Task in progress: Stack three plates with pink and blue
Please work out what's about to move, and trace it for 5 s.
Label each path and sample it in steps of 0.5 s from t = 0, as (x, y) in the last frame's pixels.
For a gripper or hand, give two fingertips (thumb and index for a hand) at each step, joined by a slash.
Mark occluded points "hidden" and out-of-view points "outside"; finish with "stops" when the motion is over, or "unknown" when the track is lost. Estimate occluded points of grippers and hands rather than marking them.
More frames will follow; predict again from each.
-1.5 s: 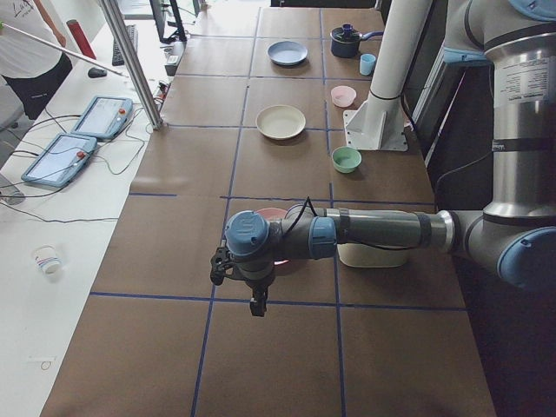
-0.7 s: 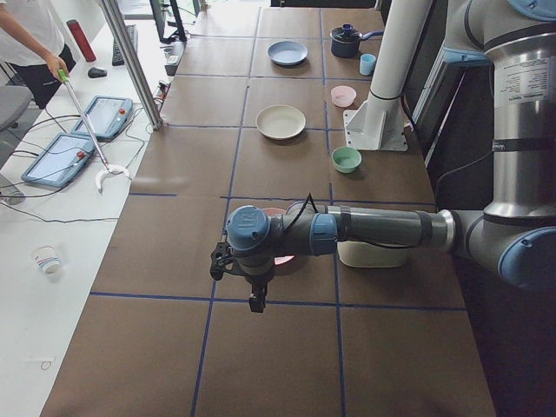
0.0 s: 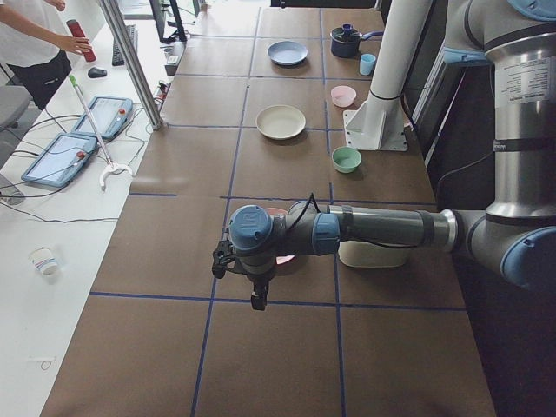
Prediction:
pink plate: (271, 236) (271, 236) (271, 236) (270, 234) (267, 229) (268, 180) (273, 138) (283, 123) stops
red bottle: (81, 40) (66, 25) (51, 10) (37, 5) (25, 9) hidden hidden hidden hidden hidden hidden
human hand on the left: (88, 41)/(90, 49) (68, 25)/(71, 31) (48, 9)/(52, 12) (33, 1)/(38, 3) (24, 2)/(30, 7) outside outside outside outside outside outside
robot's left gripper: (264, 302)/(269, 271) (267, 284)/(272, 256) (267, 282)/(270, 256) (266, 277)/(268, 255) (266, 262)/(266, 258) (254, 213)/(254, 212) (267, 150)/(267, 149) (285, 135)/(285, 134) (283, 135)/(283, 134) (282, 133)/(282, 130) (272, 136)/(274, 117)

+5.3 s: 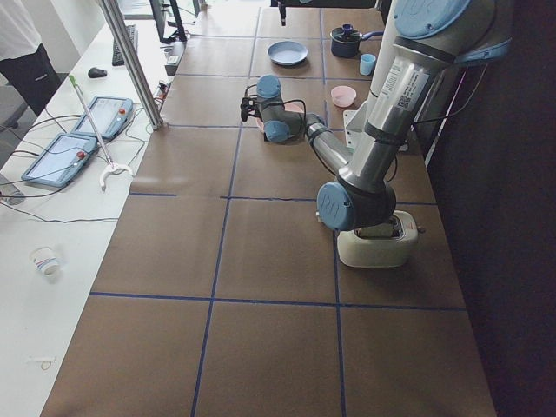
blue plate: (288, 53) (288, 53) (285, 57) (275, 69) (266, 82) (272, 100) (278, 113) (281, 118) stops
robot's left gripper: (269, 138)/(270, 119) (270, 139)/(271, 120) (270, 138)/(272, 118) (271, 135)/(272, 114) (272, 132)/(274, 111) (271, 131)/(273, 110) (270, 131)/(272, 110) (267, 133)/(268, 112) (248, 157)/(251, 134) (223, 193)/(232, 170) (223, 228)/(238, 206)
robot's right gripper: (284, 25)/(283, 20) (285, 41)/(285, 36) (286, 45)/(286, 40) (283, 44)/(283, 44) (273, 64)/(274, 64) (280, 92)/(280, 92) (286, 100)/(286, 100) (286, 87)/(290, 86) (275, 46)/(281, 45) (270, 28)/(273, 24) (272, 13)/(273, 7)

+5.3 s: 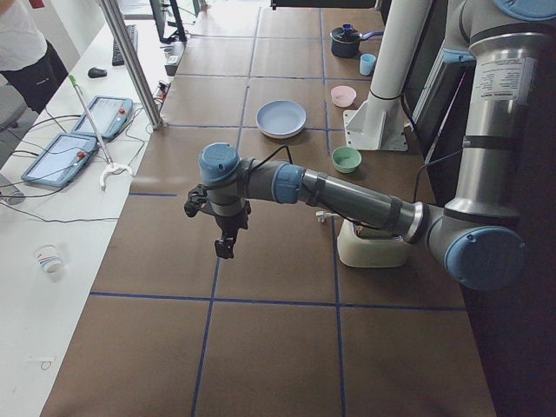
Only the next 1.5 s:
robot's left gripper: (232, 254)/(245, 228) (248, 282)/(258, 253) (253, 287)/(258, 257) (254, 290)/(259, 260)

